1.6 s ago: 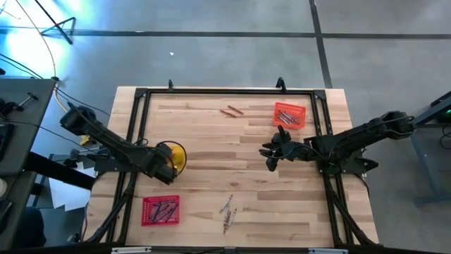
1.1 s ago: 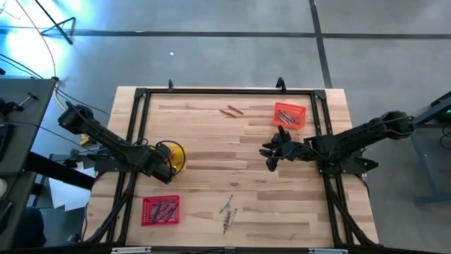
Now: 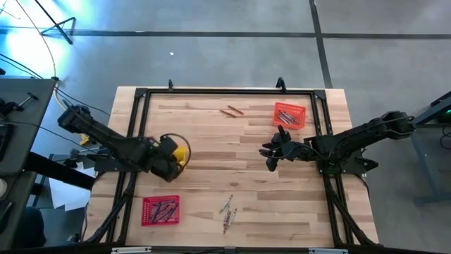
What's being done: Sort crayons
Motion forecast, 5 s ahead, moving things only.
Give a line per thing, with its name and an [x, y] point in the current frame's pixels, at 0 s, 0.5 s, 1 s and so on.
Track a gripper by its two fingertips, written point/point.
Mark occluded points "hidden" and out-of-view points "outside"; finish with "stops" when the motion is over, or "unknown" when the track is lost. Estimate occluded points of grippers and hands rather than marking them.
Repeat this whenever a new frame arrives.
robot's left gripper: [172, 153]/[175, 157] [207, 131]/[209, 135] [213, 119]/[214, 123] [219, 111]/[219, 116] [221, 111]/[220, 115] [222, 106]/[221, 110] [224, 107]/[223, 110] [223, 108]/[222, 111] [222, 111]/[221, 113] stops

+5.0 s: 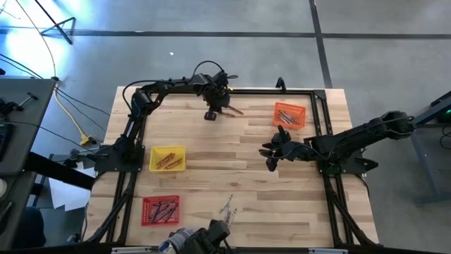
orange crayon: [227, 114] [221, 118] [218, 121] hidden [177, 153] [172, 154] [171, 155] [170, 157] stops
robot's left gripper: [220, 113]/[220, 113] [216, 112]/[216, 112] [212, 123]/[212, 123] [189, 143]/[189, 143] [166, 155]/[166, 155] [161, 157]/[161, 157] [164, 157]/[164, 158] [164, 156]/[167, 160] [192, 136]/[194, 142] [196, 126]/[199, 131] [198, 127]/[201, 132]

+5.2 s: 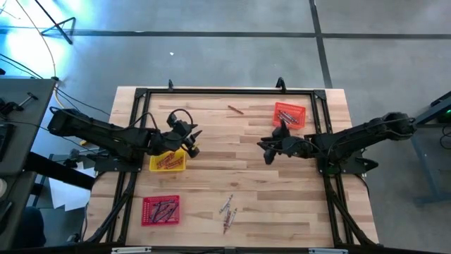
robot's right gripper: [258, 143]/[260, 139] [257, 121]/[260, 118] [244, 111]/[247, 107] [236, 110]/[239, 106] [236, 112]/[238, 108] [240, 113]/[242, 109] [239, 114]/[239, 114] [239, 115]/[239, 115] [239, 105]/[239, 105] [237, 110]/[237, 110] [236, 114]/[237, 109]

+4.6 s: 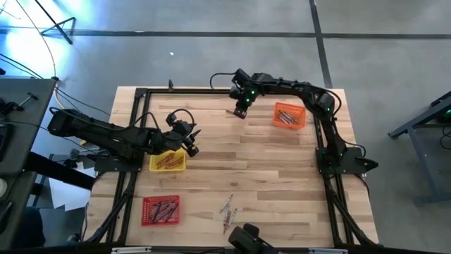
orange crayon: [234, 112] [234, 112] [234, 112] [234, 112] [234, 112] [236, 109] [242, 102] [242, 115] [243, 127] stops
robot's left gripper: [197, 125]/[200, 130] [197, 125]/[200, 130] [197, 125]/[201, 130] [197, 125]/[201, 129] [197, 125]/[201, 129] [197, 125]/[201, 130] [196, 125]/[200, 130] [197, 125]/[201, 129] [220, 128]/[223, 133] [228, 129]/[231, 135] [229, 130]/[233, 136]
robot's right gripper: [236, 111]/[237, 110] [236, 114]/[237, 109] [236, 119]/[238, 113] [237, 117]/[238, 115] [238, 118]/[238, 117] [237, 110]/[237, 109] [246, 104]/[246, 104] [245, 120]/[245, 120] [244, 129]/[244, 129] [244, 132]/[244, 132] [243, 135]/[243, 135]

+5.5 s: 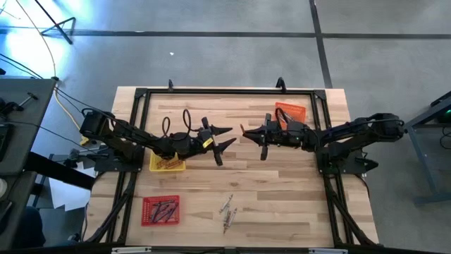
orange crayon: [243, 130] [240, 133] [236, 134] [234, 136] [234, 138] [234, 138] [225, 135] [211, 131] hidden hidden hidden
robot's left gripper: [233, 129]/[236, 138] [233, 128]/[236, 136] [233, 128]/[236, 137] [235, 133]/[237, 141] [236, 137]/[237, 139] [237, 138]/[237, 138] [236, 136]/[236, 136] [191, 137]/[192, 137] [167, 153]/[168, 153] [165, 155]/[167, 156] [175, 151]/[179, 155]
robot's right gripper: [243, 133]/[243, 133] [242, 135]/[242, 135] [235, 137]/[235, 137] [235, 138]/[235, 138] [234, 140]/[234, 140] [234, 140]/[234, 140] [235, 145]/[237, 137] [252, 142]/[254, 135] stops

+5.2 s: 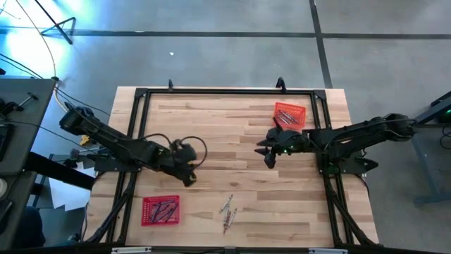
robot's left gripper: [195, 158]/[198, 163] [207, 176]/[208, 181] [202, 191]/[202, 196] [201, 192]/[201, 198] [199, 193]/[199, 199] [199, 192]/[199, 198] [199, 192]/[200, 197] [199, 192]/[199, 197] [198, 190]/[198, 195] [202, 177]/[203, 183] [204, 172]/[205, 177]
robot's right gripper: [255, 150]/[257, 145] [252, 179]/[254, 173] [244, 194]/[244, 186] [236, 198]/[233, 191] [230, 202]/[227, 196] [231, 202]/[228, 198] [235, 200]/[235, 200] [243, 184]/[243, 184] [268, 143]/[268, 143] [288, 114]/[288, 114] [290, 115]/[291, 115]

